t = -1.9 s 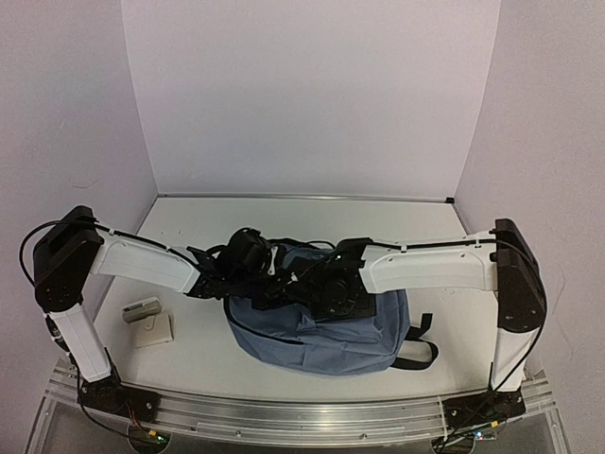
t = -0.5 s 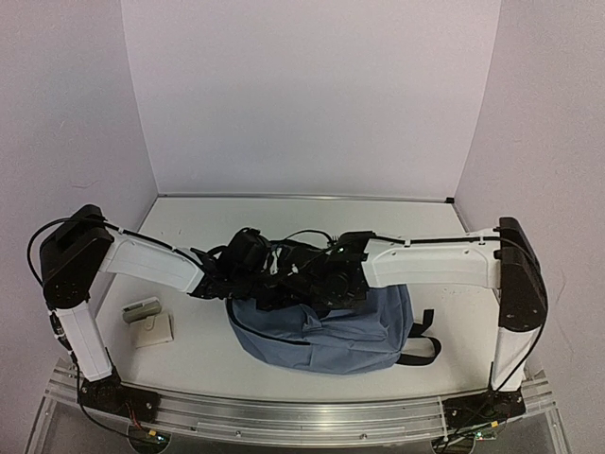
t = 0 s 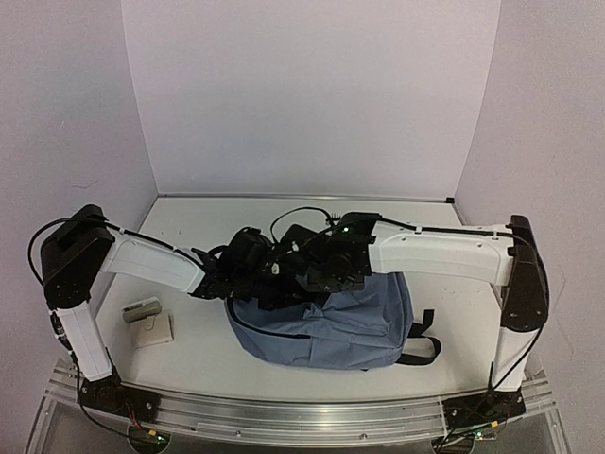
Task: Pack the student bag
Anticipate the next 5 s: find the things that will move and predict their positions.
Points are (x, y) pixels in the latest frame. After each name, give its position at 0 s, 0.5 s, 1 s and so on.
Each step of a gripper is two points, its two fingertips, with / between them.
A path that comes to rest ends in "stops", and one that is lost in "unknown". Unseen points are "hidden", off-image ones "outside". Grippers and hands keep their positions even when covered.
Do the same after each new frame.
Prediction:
small grey and white stapler: (142, 309) (142, 309) (142, 309) (142, 309) (142, 309) (143, 306) (149, 295) (151, 295) (152, 295) (153, 293) (159, 282)
robot's left gripper: (309, 299)/(309, 299) (310, 298)/(316, 294) (250, 270)/(274, 257) (158, 301)/(186, 277) (132, 321)/(150, 289) (132, 315)/(151, 285) (145, 283)/(164, 259) (140, 294)/(163, 275) (144, 303)/(163, 294) (149, 297)/(161, 292) (151, 289)/(163, 283)

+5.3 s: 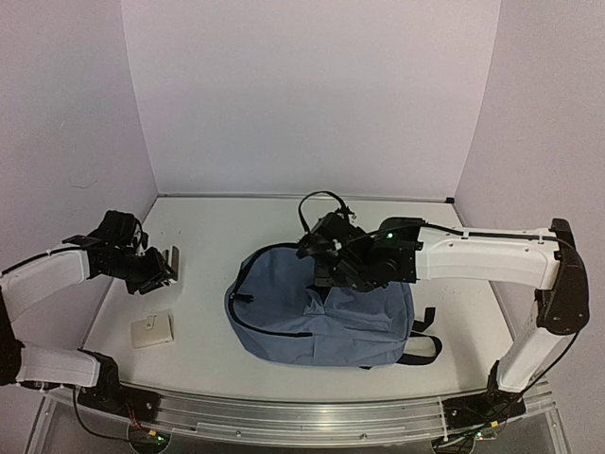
small grey and white stapler: (171, 265) (248, 261) (297, 270) (325, 281) hidden hidden hidden hidden hidden hidden hidden
cream wallet: (151, 330) (151, 330) (151, 330) (151, 330) (151, 330) (151, 330) (151, 330) (151, 330) (152, 330) (162, 323) (177, 311)
robot's left gripper: (164, 282)/(174, 275) (233, 270)/(242, 263) (286, 287)/(294, 280) (318, 296)/(327, 290) (338, 291)/(346, 284) (321, 286)/(336, 277) (258, 275)/(284, 264) (162, 323)/(191, 299) (129, 338)/(156, 313) (141, 335)/(167, 310) (164, 299)/(191, 277)

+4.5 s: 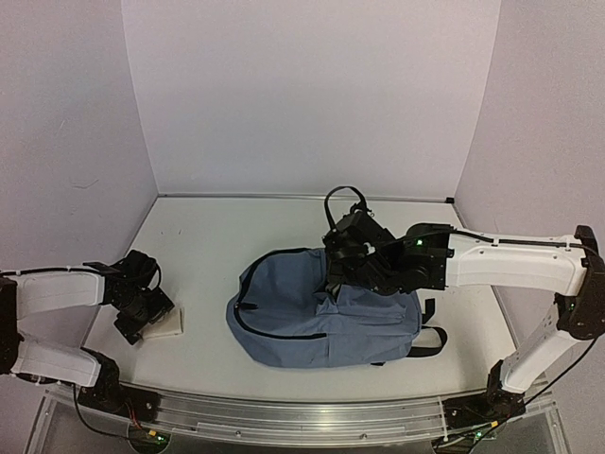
cream wallet: (162, 323) (177, 311) (189, 302) (191, 309) (193, 317) (196, 321) (203, 320) (203, 310) (203, 285) (255, 274) (296, 273)
robot's left gripper: (141, 335)/(167, 310) (164, 299)/(191, 277) (178, 285)/(209, 279) (186, 287)/(215, 278) (184, 300)/(212, 288) (180, 320)/(202, 308) (189, 317)/(194, 315) (191, 306)/(191, 306) (189, 277)/(189, 276) (238, 262)/(238, 262) (289, 263)/(290, 262)

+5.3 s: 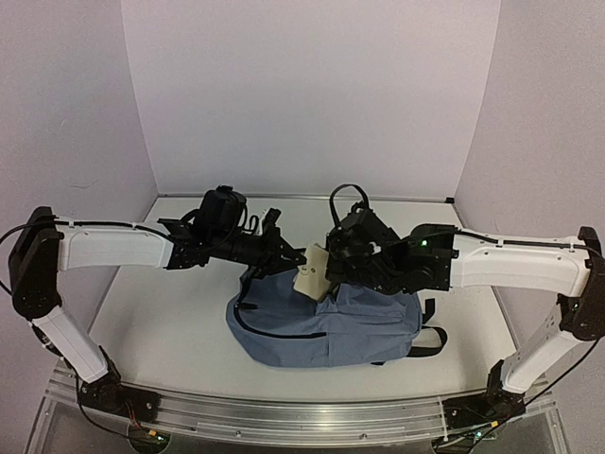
cream wallet: (317, 272) (327, 271) (334, 269) (338, 267) (332, 273) (330, 274) (337, 275) hidden hidden hidden hidden
robot's left gripper: (304, 262)/(304, 262) (318, 255)/(318, 254) (326, 247)/(326, 247) (328, 240)/(329, 240) (315, 273)/(317, 270) (300, 281)/(314, 270) (328, 285)/(334, 281) (344, 285)/(353, 279) (320, 272)/(334, 267) (331, 271)/(338, 268) (352, 274)/(353, 273)

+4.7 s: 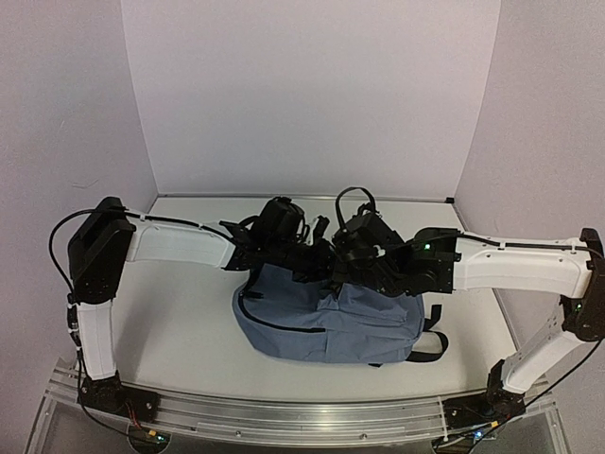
robot's left gripper: (344, 273)/(346, 272) (329, 278)/(336, 275) (263, 269)/(280, 260) (255, 272)/(275, 261) (251, 268)/(271, 258) (249, 272)/(271, 260) (250, 275)/(271, 264) (249, 276)/(271, 265) (269, 272)/(290, 260) (302, 277)/(322, 267) (308, 277)/(322, 271)
robot's right gripper: (342, 260)/(342, 260) (341, 262)/(341, 262) (321, 276)/(325, 277) (295, 268)/(322, 273) (318, 218)/(344, 226) (314, 248)/(330, 247) (316, 258)/(326, 257) (327, 255)/(327, 255) (339, 250)/(339, 250) (332, 272)/(336, 273) (334, 278)/(337, 279)

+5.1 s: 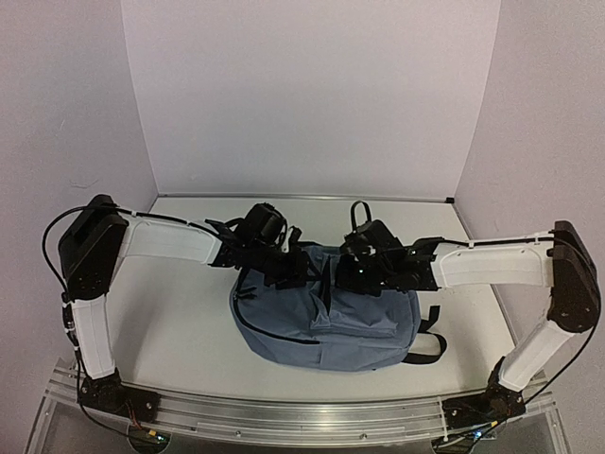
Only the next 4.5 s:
robot's left gripper: (306, 283)/(320, 278) (320, 285)/(324, 283) (313, 267)/(313, 267) (314, 269)/(314, 269) (315, 269)/(315, 269) (315, 269)/(315, 269) (315, 269)/(316, 269) (314, 270)/(314, 270) (315, 271)/(316, 270) (297, 250)/(312, 243)
robot's right gripper: (339, 277)/(342, 278) (350, 276)/(354, 277) (369, 260)/(377, 263) (331, 237)/(341, 246) (318, 246)/(326, 258) (320, 255)/(328, 267) (324, 263)/(327, 266) (325, 258)/(326, 258) (333, 245)/(333, 245) (335, 243)/(335, 243)

